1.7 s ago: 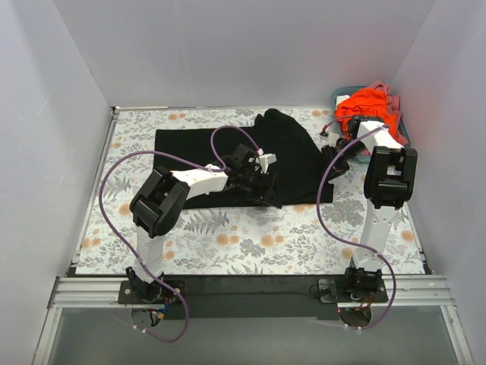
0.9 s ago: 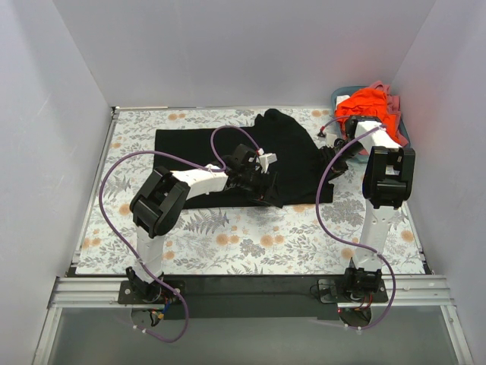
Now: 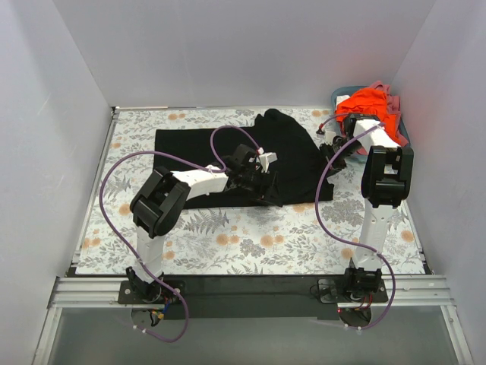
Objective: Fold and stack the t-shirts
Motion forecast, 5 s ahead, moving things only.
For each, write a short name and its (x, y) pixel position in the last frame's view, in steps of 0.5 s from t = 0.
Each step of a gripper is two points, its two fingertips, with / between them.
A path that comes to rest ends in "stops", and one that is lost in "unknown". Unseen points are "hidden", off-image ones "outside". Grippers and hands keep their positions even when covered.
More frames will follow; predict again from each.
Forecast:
robot's left gripper: (277, 208)/(287, 200) (269, 203)/(280, 200) (267, 203)/(279, 201) (268, 200)/(280, 200) (268, 200)/(280, 200) (268, 200)/(280, 200) (268, 200)/(281, 200) (265, 201)/(277, 203) (272, 211)/(276, 223) (278, 210)/(280, 218) (282, 209)/(283, 212)

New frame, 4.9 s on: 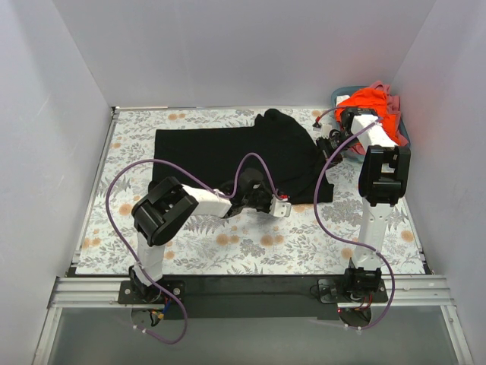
robot's left gripper: (282, 209)/(283, 212) (283, 207)/(283, 207) (273, 173)/(273, 173) (269, 167)/(269, 167) (261, 151)/(267, 157) (181, 141)/(191, 135) (166, 202)/(176, 196) (162, 215)/(172, 209) (154, 132)/(168, 121) (165, 137)/(175, 125) (165, 138)/(176, 126)
robot's right gripper: (315, 173)/(315, 173) (314, 174)/(314, 174) (310, 164)/(310, 164) (306, 157)/(306, 157) (301, 154)/(309, 154) (316, 168)/(324, 166) (320, 196)/(327, 194) (323, 210)/(330, 207) (323, 123)/(335, 117) (305, 127)/(320, 121) (290, 132)/(303, 123)

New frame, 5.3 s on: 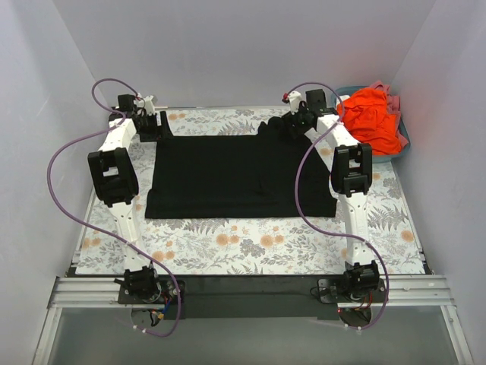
robot's left gripper: (166, 142)/(176, 130) (165, 141)/(175, 130) (161, 133)/(169, 126) (167, 133)/(169, 130) (166, 134)/(170, 130) (163, 136)/(166, 133) (165, 135)/(165, 135) (159, 130)/(159, 130) (153, 133)/(153, 133) (153, 139)/(153, 139) (153, 141)/(153, 141)
robot's right gripper: (288, 133)/(299, 124) (290, 130)/(290, 130) (290, 130)/(290, 130) (290, 131)/(290, 131) (290, 131)/(290, 131) (291, 131)/(291, 131) (293, 132)/(293, 132) (296, 127)/(296, 127) (300, 131)/(300, 131) (302, 140)/(302, 140) (303, 150)/(303, 150)

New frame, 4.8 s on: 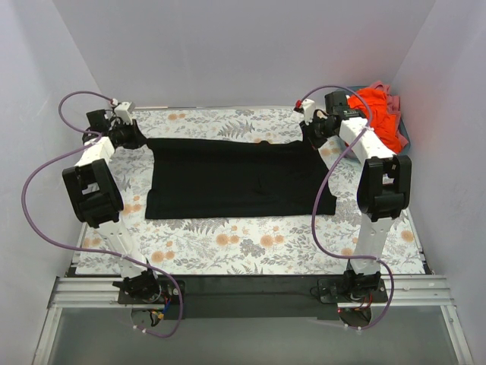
black t-shirt: (240, 179) (240, 184) (241, 187) stops
robot's left gripper: (152, 139)/(152, 139) (153, 154)/(153, 154) (153, 164)/(153, 164) (154, 170)/(154, 170) (154, 177)/(155, 176) (156, 153)/(162, 150) (226, 143)/(233, 137) (266, 162)/(275, 156) (267, 156)/(276, 151) (270, 160)/(276, 156) (274, 157)/(275, 157)
robot's right gripper: (303, 146)/(303, 146) (303, 157)/(303, 157) (304, 166)/(304, 166) (304, 167)/(304, 167) (304, 176)/(306, 174) (302, 150)/(304, 149) (298, 174)/(300, 174) (301, 170)/(303, 168) (304, 169)/(308, 167) (303, 168)/(307, 167) (306, 167)/(312, 166)

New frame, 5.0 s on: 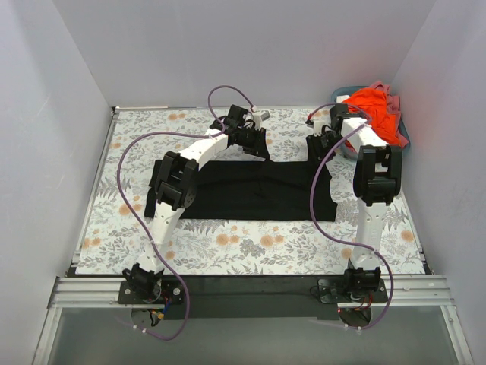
robot's left gripper: (274, 157)/(275, 157) (274, 157)/(274, 157) (274, 157)/(274, 157) (274, 157)/(274, 157) (269, 160)/(269, 160) (262, 187)/(262, 187) (261, 192)/(261, 192) (256, 189)/(261, 187) (229, 162)/(234, 159) (207, 169)/(211, 167) (183, 187)/(187, 185)
robot's right gripper: (306, 167)/(312, 166) (305, 167)/(310, 166) (303, 168)/(309, 167) (305, 167)/(305, 167) (307, 159)/(307, 159) (306, 180)/(306, 180) (305, 188)/(305, 188) (305, 185)/(310, 183) (314, 175)/(319, 172) (311, 193)/(317, 191) (301, 150)/(306, 146)

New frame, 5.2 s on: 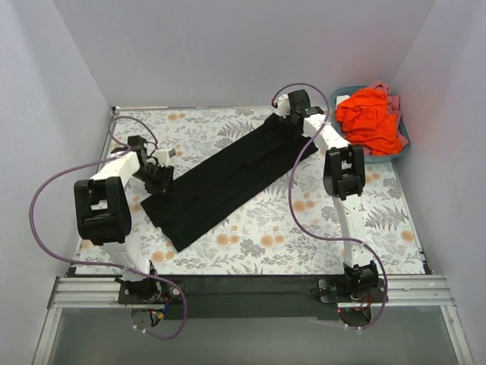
black t-shirt: (228, 182) (228, 182) (228, 182) (251, 195) (259, 198) (259, 197) (254, 194) (252, 194) (252, 192) (253, 187) (254, 179)
robot's left gripper: (175, 199)/(180, 196) (212, 189)/(217, 189) (210, 219)/(214, 221) (250, 236)/(254, 239) (261, 175)/(265, 175) (230, 199)/(234, 198) (231, 196)/(235, 195) (238, 176)/(242, 174) (239, 163)/(240, 162) (237, 158)/(238, 157) (231, 145)/(243, 134)
robot's right gripper: (296, 132)/(302, 126) (312, 98)/(320, 93) (308, 144)/(314, 142) (313, 146)/(320, 144) (303, 144)/(308, 143) (291, 153)/(292, 152) (266, 143)/(268, 141) (276, 121)/(283, 117) (270, 153)/(271, 153) (271, 164)/(271, 164) (268, 152)/(277, 147)

